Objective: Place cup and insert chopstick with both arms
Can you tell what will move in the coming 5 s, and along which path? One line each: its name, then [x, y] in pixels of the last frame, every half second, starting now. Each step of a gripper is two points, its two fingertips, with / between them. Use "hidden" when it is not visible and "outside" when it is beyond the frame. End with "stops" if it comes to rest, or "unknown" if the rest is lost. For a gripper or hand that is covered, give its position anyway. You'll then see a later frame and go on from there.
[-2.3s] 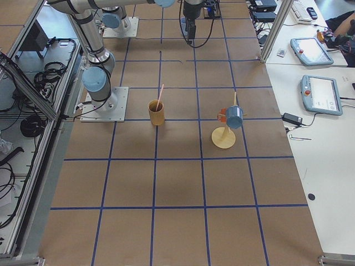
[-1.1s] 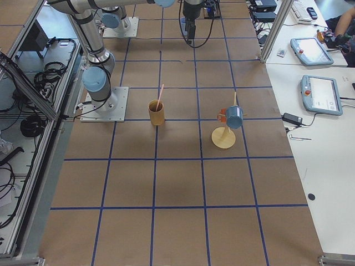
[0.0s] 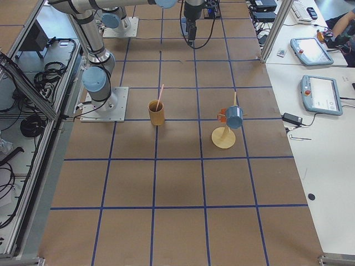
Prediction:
light blue cup: [185, 25] [185, 25] [185, 25] [185, 25] [185, 25] [185, 25] [185, 25] [185, 25] [185, 25] [188, 31] [192, 38]
robot's left gripper: outside outside outside outside outside [189, 1]/[191, 8] [184, 10]/[186, 16] [182, 14]/[184, 20] [183, 18]/[184, 22] [184, 19]/[184, 19] [190, 25]/[190, 25]
robot's right gripper: [188, 33]/[190, 45] [188, 34]/[190, 46] [187, 36]/[189, 48] [187, 37]/[189, 49] [186, 47]/[187, 59] [177, 77]/[173, 90] [173, 85]/[164, 95] [167, 86]/[158, 93] [163, 87]/[160, 89] [162, 86]/[160, 88] [161, 85]/[159, 86]

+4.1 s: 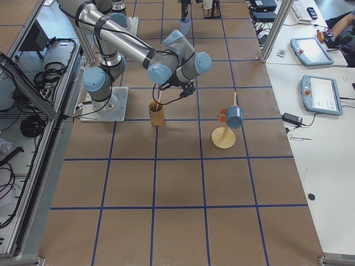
pink chopstick: [159, 103] [160, 101] [161, 100] [161, 97] [162, 86] [176, 66] [191, 46] [202, 29] [203, 28] [199, 35] [196, 41]
light blue cup: [185, 25] [189, 33] [193, 40] [196, 45] hidden hidden hidden [197, 54] stops
robot's left gripper: [183, 19]/[184, 21] [185, 19]/[185, 19] [191, 27]/[191, 28] [193, 43]/[193, 44] [193, 47]/[193, 47] [192, 38]/[197, 43] [196, 13]/[199, 19] outside outside stops
robot's right gripper: [163, 87]/[160, 89] [162, 86]/[160, 88] [161, 84]/[159, 85] [158, 80]/[157, 81] [159, 68]/[158, 69] [167, 52]/[165, 53] [187, 31]/[185, 32] [203, 15]/[201, 15] [203, 13]/[201, 13] [201, 17]/[200, 18] [203, 17]/[198, 18]

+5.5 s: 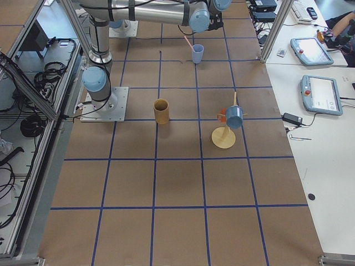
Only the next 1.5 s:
robot's right gripper: [211, 14]/[196, 18] [210, 17]/[198, 27] [200, 34]/[198, 46] [195, 42]/[197, 53]

